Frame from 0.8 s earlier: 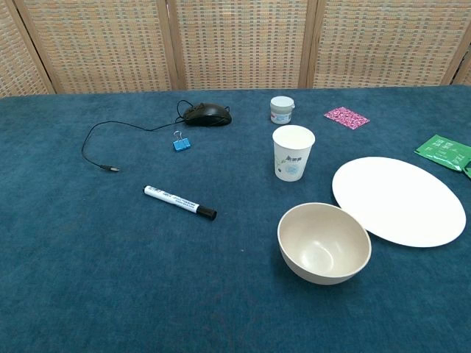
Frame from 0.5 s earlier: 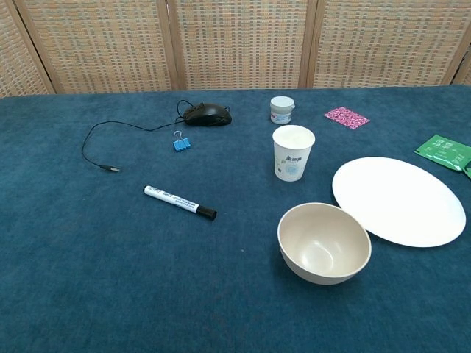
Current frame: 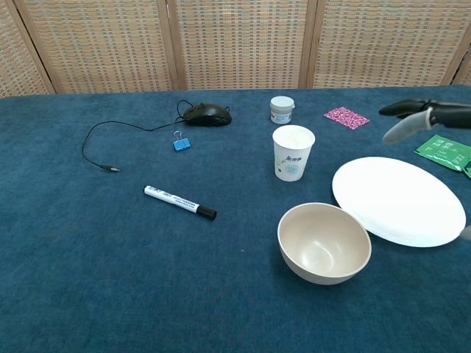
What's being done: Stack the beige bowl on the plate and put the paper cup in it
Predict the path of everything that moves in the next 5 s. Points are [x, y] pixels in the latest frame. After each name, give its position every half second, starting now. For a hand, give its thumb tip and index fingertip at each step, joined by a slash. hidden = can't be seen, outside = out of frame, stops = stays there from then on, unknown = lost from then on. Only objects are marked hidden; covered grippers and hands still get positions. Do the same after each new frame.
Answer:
beige bowl: [324, 243] [324, 243] [317, 243] [330, 209] [368, 155] [377, 163] [386, 172] [397, 179] [402, 181] stops
five-fingered robot hand: [460, 234]/[384, 141] [403, 290]/[329, 230] [372, 272]/[340, 249] [373, 220]/[365, 218] [411, 157]/[402, 152] [411, 166]/[404, 160] [418, 180]/[411, 175] [443, 194]/[413, 174] [460, 167]/[414, 135] [398, 133]/[356, 98] [320, 143]/[291, 116]

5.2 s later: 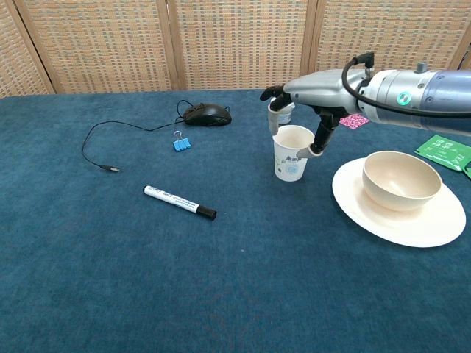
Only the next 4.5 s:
white paper cup: [293, 153] [293, 153] [294, 142] [357, 103] [401, 131] [402, 160] [401, 173] stops
five-fingered robot hand: [297, 155]/[274, 135] [299, 169]/[282, 146] [305, 148]/[304, 141] [371, 110]/[369, 102] [418, 140]/[416, 132] [419, 167]/[416, 161] [418, 175]/[399, 169] [431, 166]/[393, 151] outside outside

